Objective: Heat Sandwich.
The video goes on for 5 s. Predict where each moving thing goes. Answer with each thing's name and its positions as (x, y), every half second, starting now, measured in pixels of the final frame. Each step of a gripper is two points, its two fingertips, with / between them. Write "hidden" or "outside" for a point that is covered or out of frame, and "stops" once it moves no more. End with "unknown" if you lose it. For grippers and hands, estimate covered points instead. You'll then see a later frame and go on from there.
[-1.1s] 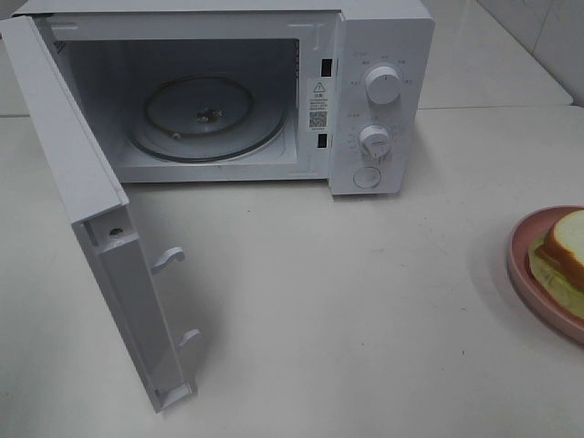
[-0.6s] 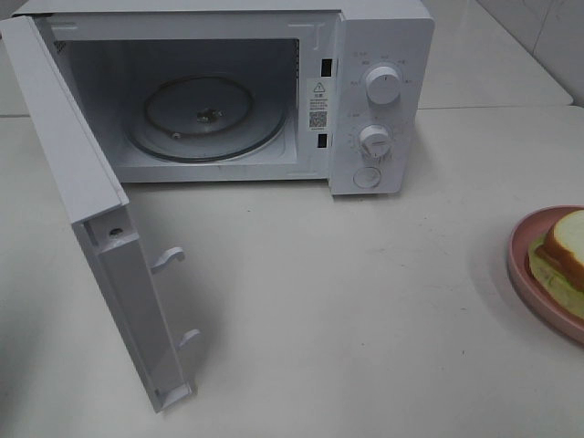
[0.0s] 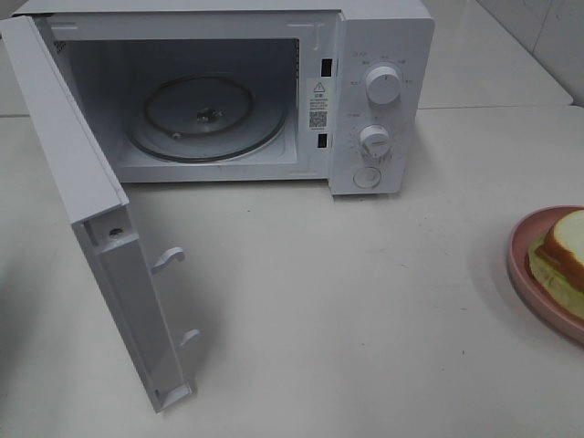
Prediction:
white microwave door: (97, 208) (97, 208) (120, 194) (167, 137) (185, 113) (185, 115) (185, 113) (185, 109) stops
black robot gripper: outside (9, 184)/(0, 157) (51, 181)/(37, 148) (122, 157)/(103, 119) (185, 136)/(163, 99) (243, 123)/(219, 87) (294, 125)/(270, 87) (330, 121)/(306, 85) (350, 120)/(327, 82) (340, 117)/(311, 92) (297, 146)/(272, 129)

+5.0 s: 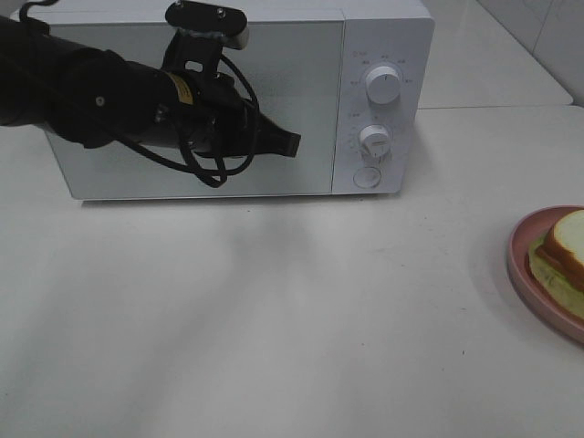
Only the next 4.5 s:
black robot gripper: (297, 146)/(272, 129) (250, 228)/(233, 194) (175, 271)/(84, 246) (82, 235)/(0, 217) outside outside outside outside outside outside

